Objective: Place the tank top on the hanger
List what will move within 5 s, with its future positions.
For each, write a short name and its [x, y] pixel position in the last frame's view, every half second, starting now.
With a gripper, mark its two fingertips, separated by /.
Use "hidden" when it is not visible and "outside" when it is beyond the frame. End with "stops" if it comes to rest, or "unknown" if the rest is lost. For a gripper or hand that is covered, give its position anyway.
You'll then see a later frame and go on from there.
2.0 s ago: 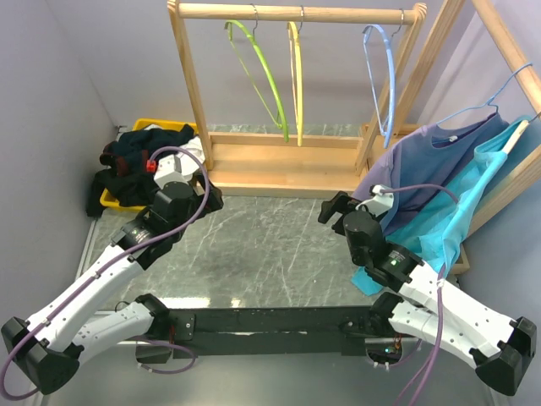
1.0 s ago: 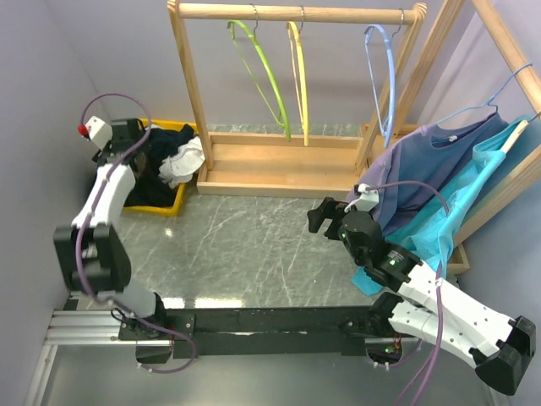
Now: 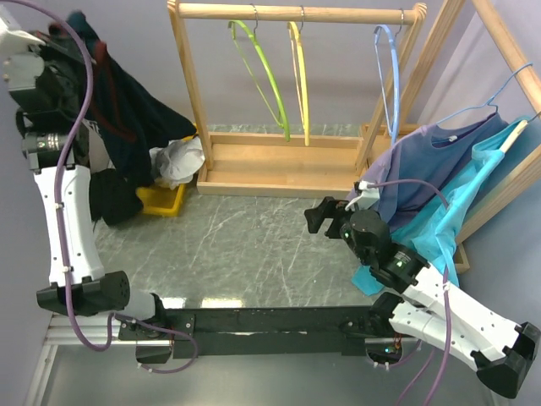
navy tank top with red trim: [128, 108] [144, 120] [195, 188] [238, 233] stops
black garment: [112, 196] [119, 210] stops
robot's left gripper: [79, 38]/[79, 38] [94, 21]/[94, 21] [214, 140]/[214, 140] [252, 228]/[270, 228] [249, 266]/[265, 267] [292, 261]/[295, 261] [252, 262]/[252, 262] [274, 241]/[296, 235] [265, 250]/[265, 250] [228, 214]/[229, 214] [256, 259]/[274, 257]
robot's right gripper: [307, 211]/[333, 212] [304, 203]/[331, 203] [307, 202]/[334, 202] [306, 220]/[332, 219] [309, 248]/[327, 247] [313, 246]/[330, 247] [301, 235]/[321, 238] [306, 226]/[324, 230] [311, 230]/[311, 230] [308, 212]/[308, 212] [308, 213]/[308, 213]

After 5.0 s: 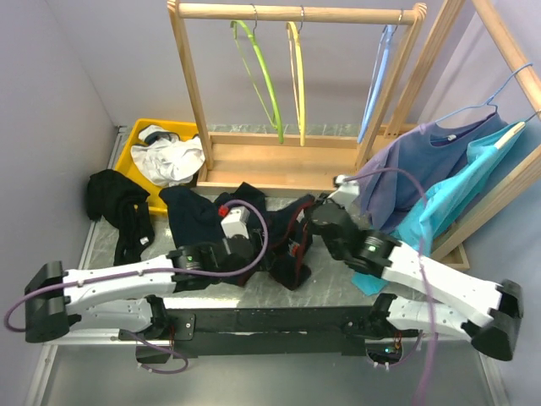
navy tank top with red trim: [237, 233] [238, 235] [238, 235] [245, 195] [277, 180] [292, 208] [285, 239] [282, 252] stops
robot's left gripper: [255, 257]/[274, 255] [257, 275]/[272, 271] [268, 273]/[276, 271] [246, 191]/[246, 191] [187, 86]/[187, 86] [226, 191]/[226, 191] [225, 219]/[239, 219] [229, 86]/[251, 81] [245, 78]/[268, 74] [264, 91]/[280, 90] [268, 91]/[270, 90]
robot's right gripper: [307, 209]/[307, 209] [320, 220]/[320, 220] [319, 218]/[319, 218] [331, 172]/[331, 172] [376, 82]/[376, 82] [315, 180]/[315, 180] [306, 231]/[322, 233] [302, 220]/[325, 222] stops

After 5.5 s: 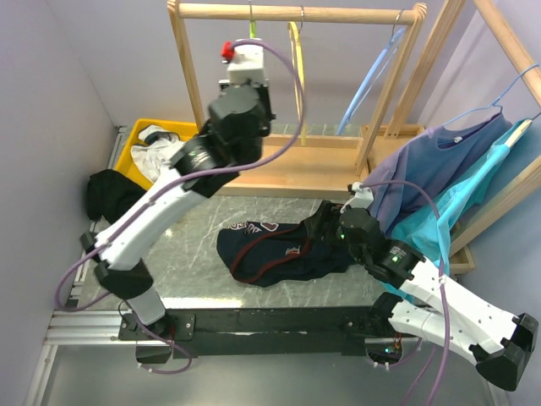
green hanger: [253, 76] [233, 129] [234, 217] [234, 244] [250, 243] [266, 240] [282, 237] [295, 235] [296, 240] stops
robot's left gripper: [255, 84]/[258, 84] [222, 143]/[224, 143] [210, 230]/[211, 231] [208, 254]/[210, 255] [223, 252]/[224, 253] [241, 248]/[242, 250] [253, 247]/[254, 248] [270, 248]/[270, 249] [273, 248]/[273, 249] [268, 240]/[279, 249] [228, 243]/[241, 239]
robot's right gripper: [306, 220]/[329, 222] [310, 220]/[332, 222] [312, 230]/[330, 230] [311, 223]/[323, 224] [312, 221]/[312, 221] [309, 208]/[309, 208] [310, 202]/[310, 202] [306, 207]/[319, 205] [294, 209]/[305, 207] [306, 213]/[309, 212] [306, 216]/[309, 216]

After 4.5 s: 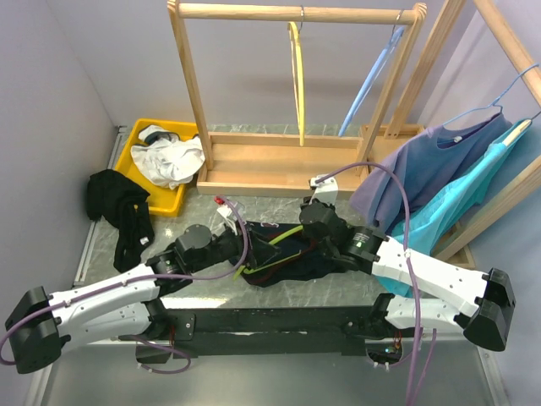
green hanger: [294, 241] [295, 242] [296, 244] [296, 244] [292, 243] [283, 230] [276, 221] [271, 224] [270, 230] [273, 232] [269, 227]
robot's left gripper: [268, 240]/[279, 249] [228, 243]/[241, 239] [230, 267]/[242, 265] [241, 266]/[243, 266] [230, 264]/[231, 264] [231, 252]/[231, 252] [249, 210]/[254, 209] [228, 205]/[247, 210] [226, 238]/[240, 244] [248, 253]/[248, 253] [243, 254]/[244, 255]
robot's right gripper: [306, 213]/[309, 212] [306, 216]/[309, 216] [307, 217]/[310, 217] [308, 216]/[311, 216] [311, 210]/[314, 210] [314, 203]/[317, 203] [293, 184]/[296, 184] [283, 194]/[286, 194] [283, 198]/[286, 198] [284, 199]/[287, 198] [276, 206]/[296, 200]

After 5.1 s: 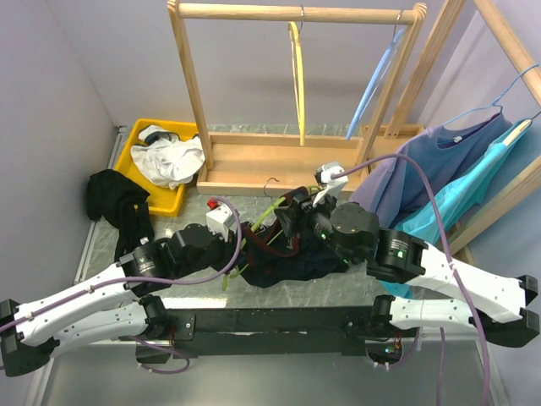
navy tank top with red trim: [291, 244] [291, 240] [291, 240] [291, 239] [296, 235] [293, 235] [288, 235] [280, 230] [259, 218] [239, 207] [224, 195]
green hanger: [268, 227] [270, 222] [270, 222] [270, 221] [264, 218] [262, 216] [261, 215] [253, 208] [245, 189] [237, 169] [229, 145]
robot's left gripper: [243, 253]/[245, 254] [246, 250]/[248, 251] [246, 250]/[248, 250] [248, 249]/[249, 250] [243, 246]/[244, 247] [241, 244]/[242, 245] [242, 244]/[243, 245] [236, 237]/[237, 238] [206, 193]/[207, 194] [186, 155]/[188, 155] [213, 175]/[215, 175]
robot's right gripper: [273, 210]/[291, 202] [249, 244]/[257, 237] [256, 230]/[256, 230] [256, 217]/[256, 217] [274, 204]/[274, 204] [264, 215]/[272, 211] [262, 216]/[263, 215] [244, 233]/[246, 232] [280, 196]/[307, 185] [311, 172]/[338, 165] [279, 209]/[304, 198]

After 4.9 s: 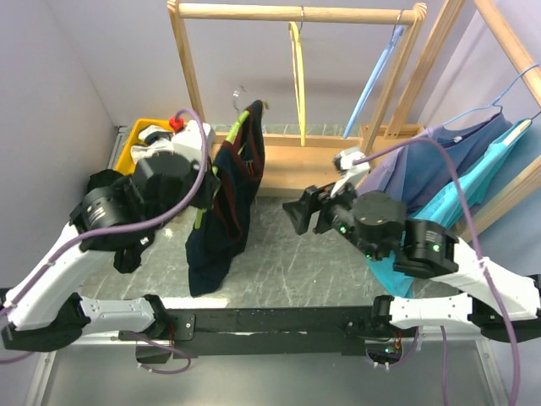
navy tank top with red trim: [225, 199] [221, 177] [221, 163] [222, 159] [222, 160] [221, 161] [221, 161] [223, 157] [228, 142] [240, 133] [248, 120]
green hanger: [230, 153] [223, 105] [215, 81] [216, 74] [212, 77] [213, 78] [212, 78] [212, 78] [215, 78] [209, 73] [221, 66]
robot's left gripper: [215, 179]/[217, 180] [212, 129]/[214, 130] [204, 98]/[206, 98] [205, 96]/[206, 96] [180, 105]/[210, 104] [160, 180]/[186, 173] [199, 237]/[220, 226] [205, 234]/[229, 222] [234, 201]/[234, 201] [250, 129]/[250, 129] [252, 136]/[263, 132]
robot's right gripper: [283, 203]/[309, 193] [261, 230]/[284, 219] [258, 230]/[281, 219] [256, 231]/[279, 220] [255, 232]/[278, 221] [257, 241]/[282, 229] [259, 243]/[283, 232] [260, 244]/[284, 233] [262, 242]/[286, 231] [270, 233]/[295, 222] [274, 233]/[299, 223]

